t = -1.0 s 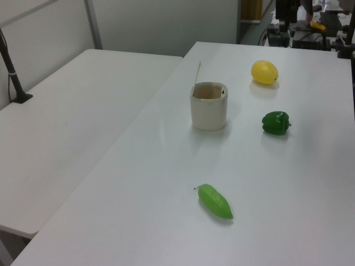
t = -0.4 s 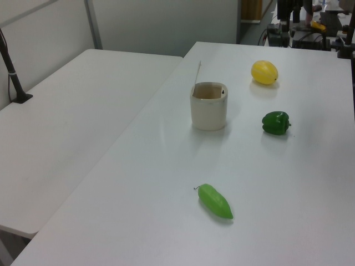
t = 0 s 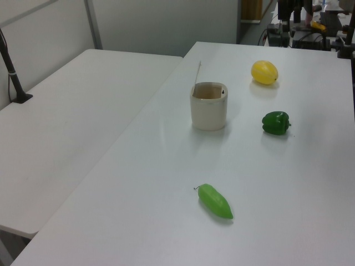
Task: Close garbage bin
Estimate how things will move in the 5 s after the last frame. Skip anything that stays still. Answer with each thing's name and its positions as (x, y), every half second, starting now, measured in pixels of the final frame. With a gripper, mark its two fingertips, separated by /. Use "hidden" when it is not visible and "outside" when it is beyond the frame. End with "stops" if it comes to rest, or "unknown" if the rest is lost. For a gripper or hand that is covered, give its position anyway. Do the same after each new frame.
white garbage bin lid: (197, 78) (197, 78) (197, 78) (197, 78) (197, 78) (197, 78) (197, 78) (197, 78) (200, 79) (207, 87) (209, 90)
gripper: (298, 23)/(287, 32) (298, 23)/(287, 32) (296, 26)/(286, 35) (292, 31)/(281, 40) (281, 36)/(273, 42) (260, 36)/(260, 36) (213, 30)/(213, 30) (185, 52)/(185, 52) (199, 73)/(199, 73) (212, 84)/(212, 84) (215, 91)/(215, 91)

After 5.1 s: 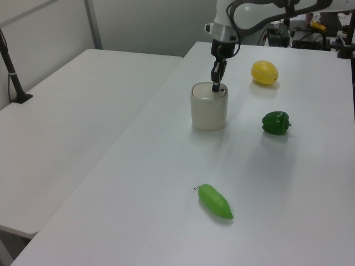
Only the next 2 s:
gripper: (215, 91)/(215, 91) (215, 92)/(215, 92) (222, 74)/(222, 74) (260, 54)/(260, 54) (285, 49)/(282, 52)

